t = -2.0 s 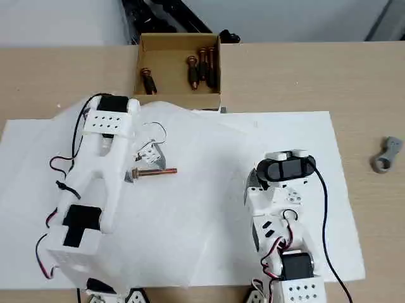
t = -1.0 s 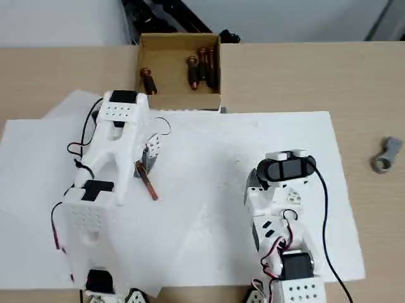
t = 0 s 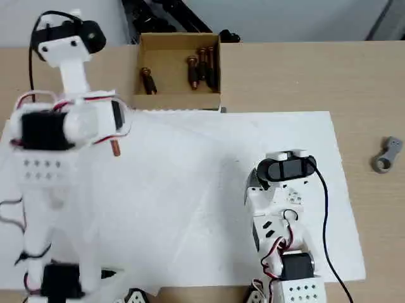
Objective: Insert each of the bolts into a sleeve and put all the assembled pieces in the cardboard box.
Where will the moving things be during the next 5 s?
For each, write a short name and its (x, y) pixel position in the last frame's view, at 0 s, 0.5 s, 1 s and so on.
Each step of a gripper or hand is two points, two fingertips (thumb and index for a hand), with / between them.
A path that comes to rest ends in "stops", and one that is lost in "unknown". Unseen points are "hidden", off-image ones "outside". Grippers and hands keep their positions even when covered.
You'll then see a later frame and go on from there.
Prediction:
copper bolt: (112, 134) (82, 116) (93, 117) (80, 116) (56, 121) (51, 122) stops
black sleeve: hidden hidden hidden hidden hidden (304, 201) (305, 211) (309, 231) (315, 258) (326, 236) hidden
left gripper: (104, 125)/(114, 123) (75, 116)/(89, 114) (85, 116)/(99, 116) (73, 116)/(86, 114) (49, 120)/(63, 119) (43, 121)/(57, 121) stops
human hand: outside outside outside outside outside (303, 210)/(301, 193) outside outside (367, 290)/(349, 258) (320, 247)/(318, 230) (294, 179)/(288, 157)

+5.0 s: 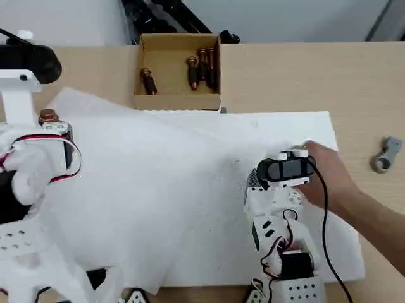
copper bolt: (51, 122) (55, 139) (52, 143) (47, 131) (54, 141) (53, 147) (56, 149) (57, 148) stops
left gripper: (43, 121)/(57, 121) (48, 139)/(62, 138) (43, 143)/(58, 141) (38, 130)/(53, 128) (46, 141)/(61, 138) (45, 146)/(60, 144) (49, 148)/(63, 145) (50, 147)/(64, 144) stops
right gripper: (254, 169)/(261, 168) (254, 169)/(261, 168) (254, 169)/(261, 168) (254, 169)/(261, 168) (250, 180)/(257, 178) (254, 179)/(262, 177) (268, 171)/(275, 165) (274, 170)/(280, 156) (280, 170)/(284, 147) (282, 170)/(284, 147) (281, 169)/(283, 150)
human hand: (294, 179)/(288, 157) (310, 193)/(311, 168) outside outside outside outside outside outside outside outside outside

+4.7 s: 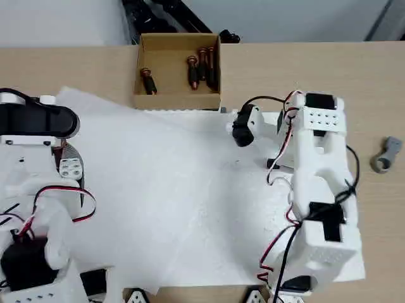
copper bolt: (59, 147) (59, 147) (59, 147) (59, 147) (59, 147) (82, 134) (111, 117) (137, 112) (162, 117) (183, 121) (187, 125)
black sleeve: (277, 164) hidden hidden hidden (277, 153) (243, 152) (200, 151) (187, 154) (192, 161) (196, 167) (196, 168)
left gripper: (53, 146)/(66, 144) (53, 146)/(66, 144) (53, 146)/(66, 144) (53, 146)/(66, 144) (53, 146)/(66, 144) (74, 133)/(89, 131) (102, 116)/(118, 114) (128, 112)/(144, 110) (154, 116)/(170, 115) (176, 120)/(191, 121) (180, 124)/(195, 125)
right gripper: (281, 170)/(283, 149) (282, 168)/(283, 150) (282, 165)/(284, 152) (280, 162)/(284, 152) (271, 160)/(282, 151) (236, 157)/(248, 149) (193, 155)/(206, 147) (179, 159)/(192, 149) (184, 166)/(197, 155) (188, 173)/(201, 160) (189, 174)/(202, 160)

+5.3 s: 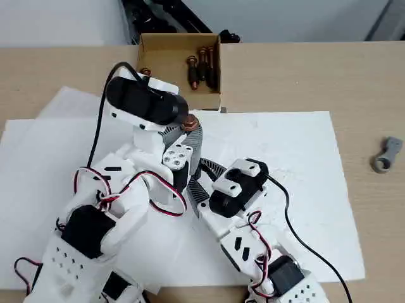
copper bolt: (190, 126) (192, 135) (206, 139) (220, 143) hidden hidden hidden hidden (160, 85) stops
black sleeve: (196, 168) (196, 168) (208, 159) (220, 151) hidden hidden hidden hidden (161, 86) stops
left gripper: (183, 125)/(197, 125) (185, 134)/(199, 135) (155, 129)/(168, 130) (125, 124)/(137, 126) (111, 141)/(123, 142) (97, 158)/(109, 158) (103, 161)/(114, 161) (109, 163)/(120, 164) (115, 166)/(125, 167) (88, 163)/(99, 163) (85, 174)/(95, 173)
right gripper: (189, 175)/(202, 160) (190, 175)/(204, 162) (202, 162)/(216, 152) (213, 149)/(228, 143) (200, 103)/(214, 98) (187, 57)/(199, 54) (196, 68)/(207, 64) (204, 78)/(215, 73) (212, 88)/(223, 83) (249, 145)/(261, 143) (253, 174)/(263, 172)

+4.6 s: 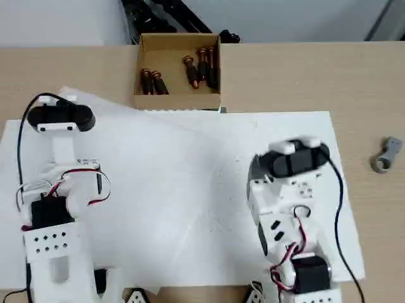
left gripper: (82, 163)/(94, 162) (85, 177)/(96, 176) (88, 186)/(97, 185) (90, 188)/(98, 187) stops
right gripper: (257, 156)/(268, 155) (252, 178)/(261, 176) (249, 191)/(257, 189) stops

